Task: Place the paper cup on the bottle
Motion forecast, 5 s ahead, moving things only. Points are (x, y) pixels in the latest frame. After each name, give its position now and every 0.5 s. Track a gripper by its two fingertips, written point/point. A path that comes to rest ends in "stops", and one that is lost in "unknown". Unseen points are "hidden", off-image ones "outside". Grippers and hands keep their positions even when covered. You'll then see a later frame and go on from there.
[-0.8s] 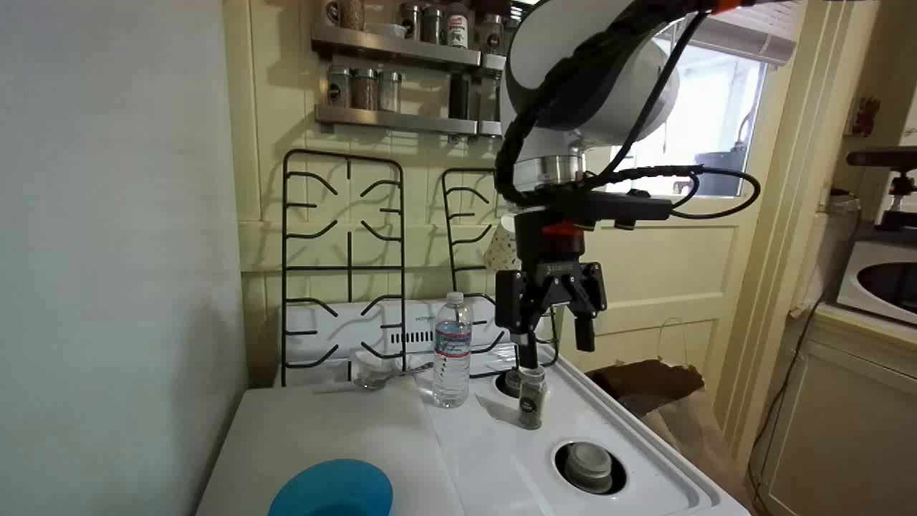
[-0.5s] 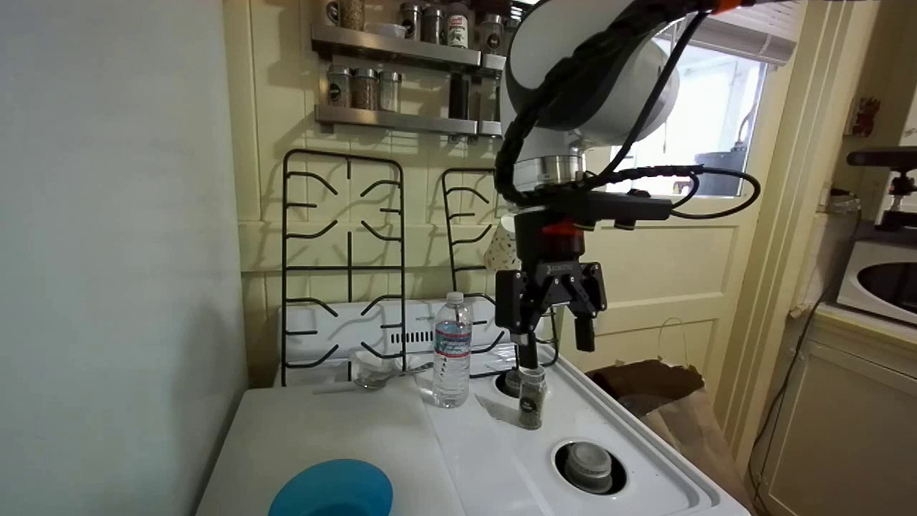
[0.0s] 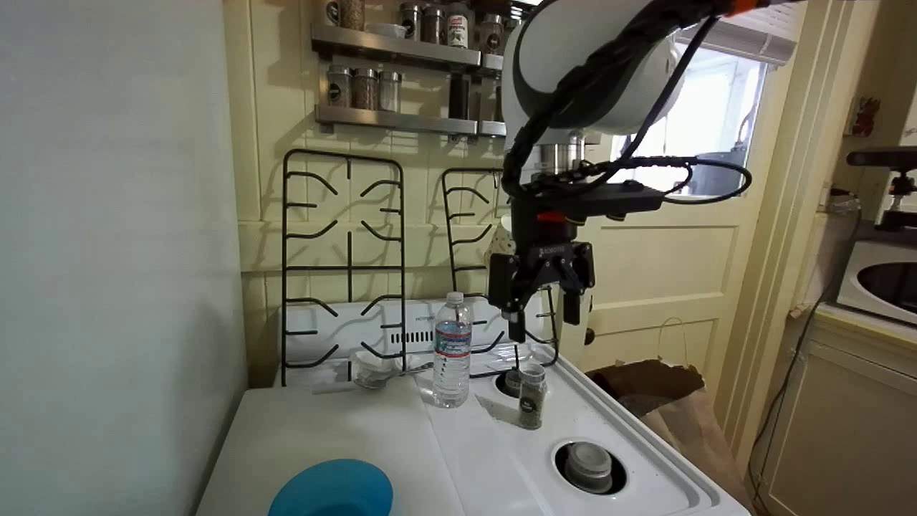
speckled paper cup: (506, 247) (506, 247) (506, 247) (506, 247) (506, 247) (506, 247) (506, 247) (506, 246) (505, 246) (502, 240) (504, 221)
gripper: (570, 323)/(521, 340) (575, 222)/(534, 239) (586, 193)/(542, 202) (590, 194)/(548, 197) (574, 203)/(533, 205) (568, 206)/(528, 208) (548, 213)/(509, 214) (538, 221)/(500, 222) (530, 224)/(498, 225) (521, 221)/(496, 222) (525, 198)/(500, 199)

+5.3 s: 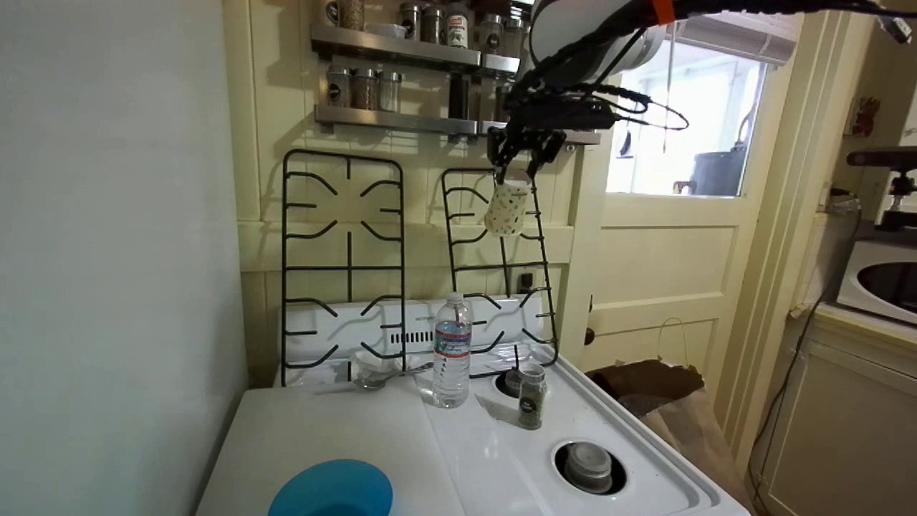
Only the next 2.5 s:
speckled paper cup: (507, 208) (480, 219) (485, 250) (474, 273) (463, 284) (457, 298)
gripper: (527, 180)/(501, 182) (504, 191)/(476, 186) (510, 226)/(483, 220) (495, 245)/(469, 241) (482, 255)/(458, 254) (476, 267)/(449, 267)

